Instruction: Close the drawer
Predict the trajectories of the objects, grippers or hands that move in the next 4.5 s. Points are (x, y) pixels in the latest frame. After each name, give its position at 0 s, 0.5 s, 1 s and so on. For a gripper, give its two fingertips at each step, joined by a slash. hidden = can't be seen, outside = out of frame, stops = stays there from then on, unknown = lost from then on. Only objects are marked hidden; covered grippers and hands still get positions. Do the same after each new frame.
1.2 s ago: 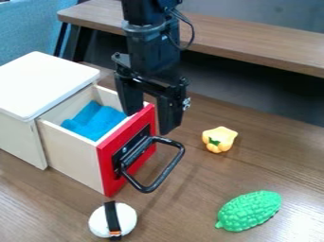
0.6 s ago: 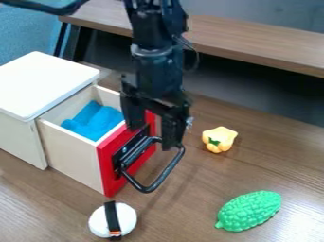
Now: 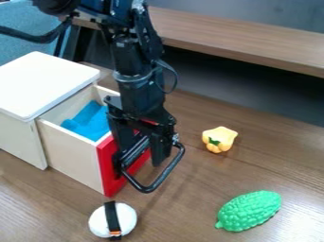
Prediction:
wooden drawer with red front and black handle: (99, 137) (96, 136) (91, 135) (86, 135) (77, 130) (67, 125) (55, 119) (48, 116) (45, 115) (45, 115)
black robot gripper: (127, 153)/(159, 165) (125, 157)/(157, 170) (121, 153)/(153, 167) (118, 149)/(149, 164) (113, 140)/(143, 154) (102, 133)/(132, 146) (85, 126)/(114, 139) (74, 123)/(103, 137) (71, 125)/(100, 138) (119, 128)/(151, 146)

